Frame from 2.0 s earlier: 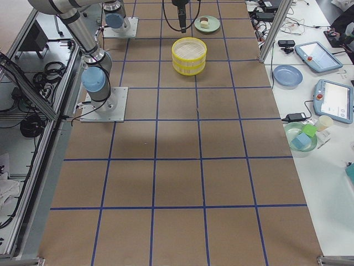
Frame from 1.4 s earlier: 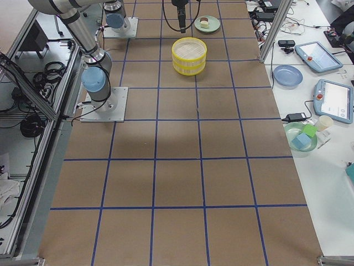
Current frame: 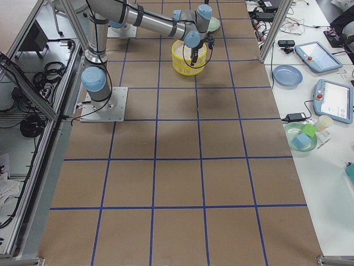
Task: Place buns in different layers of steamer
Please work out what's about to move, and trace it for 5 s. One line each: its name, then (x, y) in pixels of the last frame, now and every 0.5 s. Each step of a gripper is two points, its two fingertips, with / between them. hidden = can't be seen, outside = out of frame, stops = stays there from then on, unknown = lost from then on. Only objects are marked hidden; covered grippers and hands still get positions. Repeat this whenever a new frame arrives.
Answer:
yellow steamer layer: (189, 53) (189, 45) (187, 46) (180, 63) (178, 66) (178, 67) (178, 67) (181, 64) (186, 58) (191, 52) (191, 52)
robot's left gripper: (207, 3)/(206, 9) (211, 14)/(209, 20) (210, 21)/(206, 27) (206, 25)/(205, 27) (210, 21)/(209, 22) (210, 26)/(210, 26) (202, 41)/(202, 41) (194, 47)/(194, 49) (198, 39)/(199, 44) (209, 20)/(208, 27) (210, 12)/(207, 18)
robot's right gripper: (192, 58)/(192, 66) (193, 60)/(193, 61) (190, 52)/(190, 53) (185, 76)/(185, 77) (182, 80)/(182, 82) (181, 80)/(182, 81) (181, 80)/(181, 81) (184, 80)/(184, 81) (194, 71)/(195, 72) (192, 58)/(192, 59) (191, 60)/(191, 60)

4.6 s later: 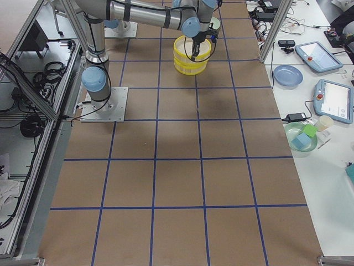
brown bun: hidden hidden hidden hidden (204, 19) (206, 19) (206, 21) (202, 28) (201, 36) (200, 46) (200, 53)
robot's left gripper: (210, 18)/(208, 25) (210, 11)/(207, 17) (210, 15)/(206, 20) (209, 19)/(205, 24) (208, 20)/(207, 22) (209, 17)/(209, 18) (210, 21)/(210, 22) (206, 28)/(206, 28) (199, 38)/(199, 39) (195, 38)/(198, 41) (203, 23)/(203, 29)
robot's right gripper: (191, 58)/(191, 58) (191, 61)/(191, 61) (190, 64)/(190, 65) (193, 40)/(193, 46) (180, 10)/(179, 21) (182, 17)/(181, 28) (183, 20)/(183, 31) (186, 22)/(186, 33) stops

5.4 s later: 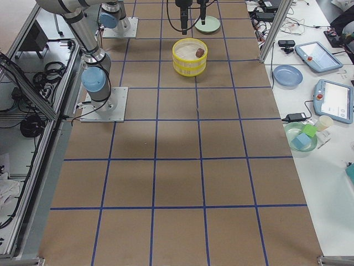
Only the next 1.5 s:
robot's left gripper: (202, 6)/(201, 12) outside outside outside

